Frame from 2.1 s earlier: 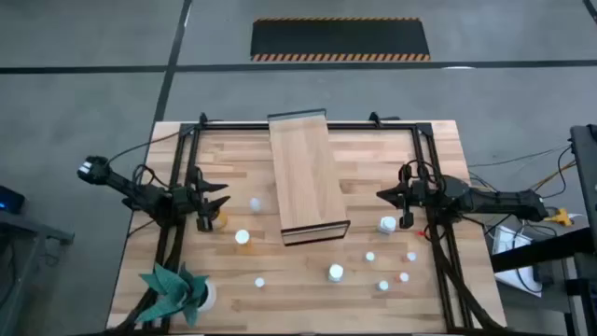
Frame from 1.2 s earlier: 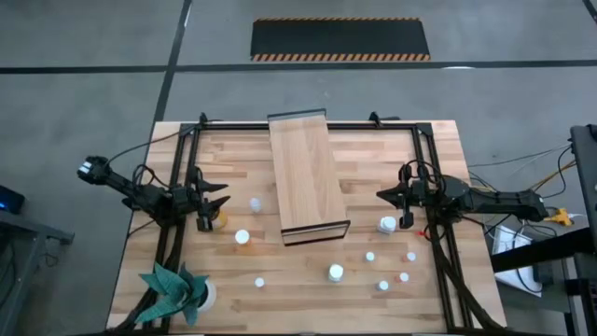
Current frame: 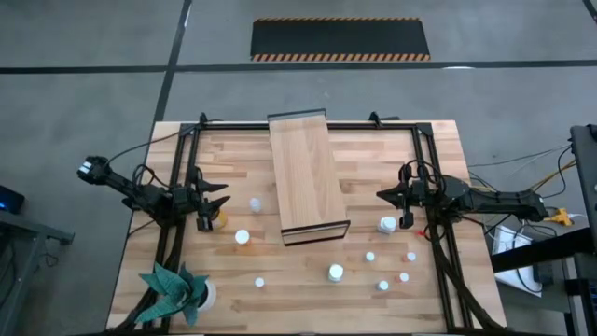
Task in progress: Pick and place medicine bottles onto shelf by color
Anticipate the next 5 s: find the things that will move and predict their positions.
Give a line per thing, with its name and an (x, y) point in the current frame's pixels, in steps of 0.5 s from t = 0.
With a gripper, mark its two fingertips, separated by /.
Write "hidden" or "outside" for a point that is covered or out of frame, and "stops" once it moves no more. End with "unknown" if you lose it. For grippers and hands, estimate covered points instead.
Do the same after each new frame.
robot's left gripper: (231, 189)/(232, 198) (231, 189)/(232, 198) (219, 178)/(220, 187) (209, 169)/(211, 178) stops
robot's right gripper: (373, 197)/(373, 197) (373, 200)/(373, 200) (376, 189)/(376, 189) (378, 187)/(378, 187) (375, 198)/(375, 198) (378, 221)/(378, 221) (393, 233)/(393, 232) (395, 238)/(400, 224) (388, 228)/(391, 213) stops

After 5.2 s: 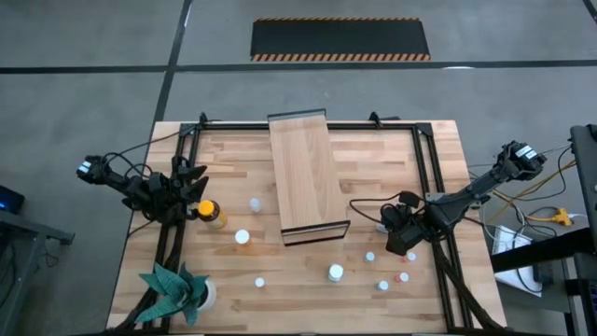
white medicine bottle with label: (385, 225) (378, 200) (370, 175) (340, 135) hidden hidden hidden (318, 125) stops
robot's right gripper: (386, 228)/(389, 219) (390, 216)/(394, 207) (371, 176)/(375, 165) (337, 125)/(344, 117) (320, 119)/(328, 113) (315, 120)/(324, 115) (314, 121)/(325, 114) (324, 110)/(334, 102) (330, 117)/(330, 117) (324, 124)/(324, 124) (322, 137)/(322, 137)

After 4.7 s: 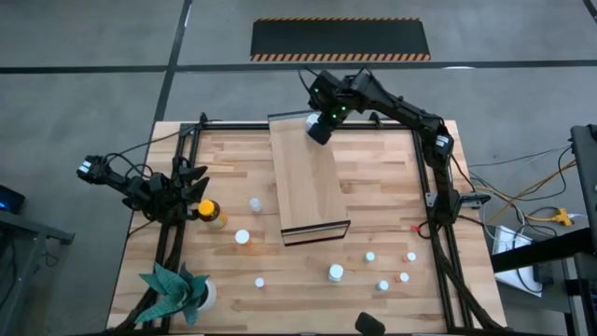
robot's left gripper: (211, 171)/(213, 180) (215, 170)/(215, 179) (247, 166)/(251, 174) (260, 193)/(266, 198) (217, 201)/(225, 204) (199, 203)/(215, 209) (199, 205)/(215, 210) (203, 206)/(214, 210) (210, 205)/(220, 210) (208, 203)/(220, 208) (206, 202)/(224, 208)
robot's right gripper: (323, 125)/(323, 125) (319, 155)/(319, 155) (340, 188)/(340, 188) (351, 197)/(351, 197) stops

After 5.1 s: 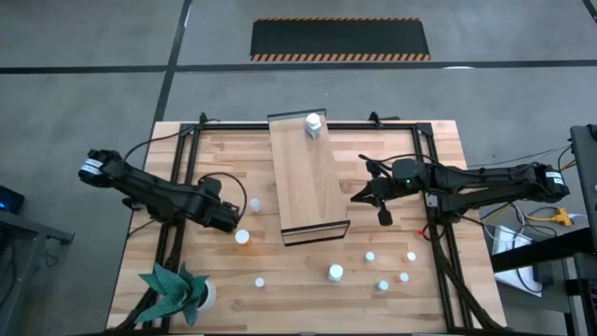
amber bottle with yellow cap: hidden hidden (238, 225) (243, 230) hidden hidden hidden hidden (274, 182) (296, 166) (307, 165)
orange bottle with white cap: (243, 240) (243, 240) (255, 252) (259, 256) stops
robot's left gripper: (205, 202)/(222, 208) (211, 203)/(222, 207) (219, 202)/(226, 206) (229, 202)/(233, 204) (241, 220)/(258, 230) (231, 220)/(249, 230) (238, 222)/(248, 228) (236, 209)/(246, 217) (276, 164)/(278, 178) (292, 155)/(290, 168) (292, 150)/(291, 169)

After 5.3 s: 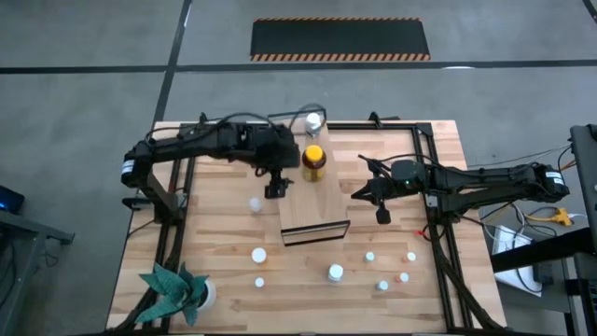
amber bottle with yellow cap: (314, 163) (314, 163) (314, 163) (314, 163) (314, 163) (313, 164) (312, 165) (312, 165) (309, 163) (304, 157) (298, 149)
robot's left gripper: (294, 163)/(294, 183) (292, 188)/(290, 203) (290, 172)/(288, 183) (291, 148)/(293, 159) (298, 144)/(301, 155) (299, 158)/(301, 168) (296, 174)/(297, 185) (295, 174)/(296, 185) (293, 176)/(294, 186) (292, 178)/(293, 188) (301, 169)/(304, 179)
robot's right gripper: (351, 196)/(351, 196) (349, 183)/(349, 183) (343, 173)/(343, 173) (330, 178)/(330, 178) (327, 171)/(327, 171) (326, 162)/(326, 162) (323, 155)/(323, 155) (330, 173)/(330, 173) (324, 158)/(324, 158) (312, 154)/(312, 154) (319, 157)/(319, 157)

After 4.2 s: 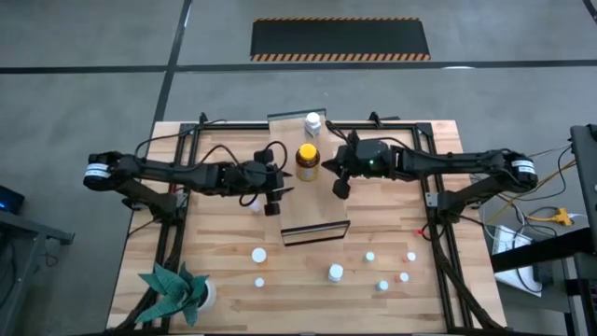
amber bottle with yellow cap: (308, 162) (302, 155) (296, 147) (293, 139) (292, 137) (287, 133) stops
small plain white bottle: (256, 205) (256, 205) (256, 205) (256, 205) (256, 205) (256, 205) (256, 205) (256, 205) (254, 205) (255, 203) (271, 188)
robot's left gripper: (292, 176)/(293, 187) (292, 179)/(293, 190) (299, 159)/(302, 166) (298, 146)/(299, 147) (290, 161)/(290, 162) (283, 176)/(283, 177) (261, 190)/(263, 197) (254, 192)/(260, 205) (253, 196)/(257, 206) (256, 199)/(259, 205) (269, 183)/(272, 191)
robot's right gripper: (321, 165)/(321, 165) (314, 158)/(314, 158) (320, 159)/(320, 159) (321, 160)/(321, 160) (305, 145)/(305, 145) (302, 138)/(302, 138) (320, 166)/(320, 166) (324, 178)/(324, 178) stops

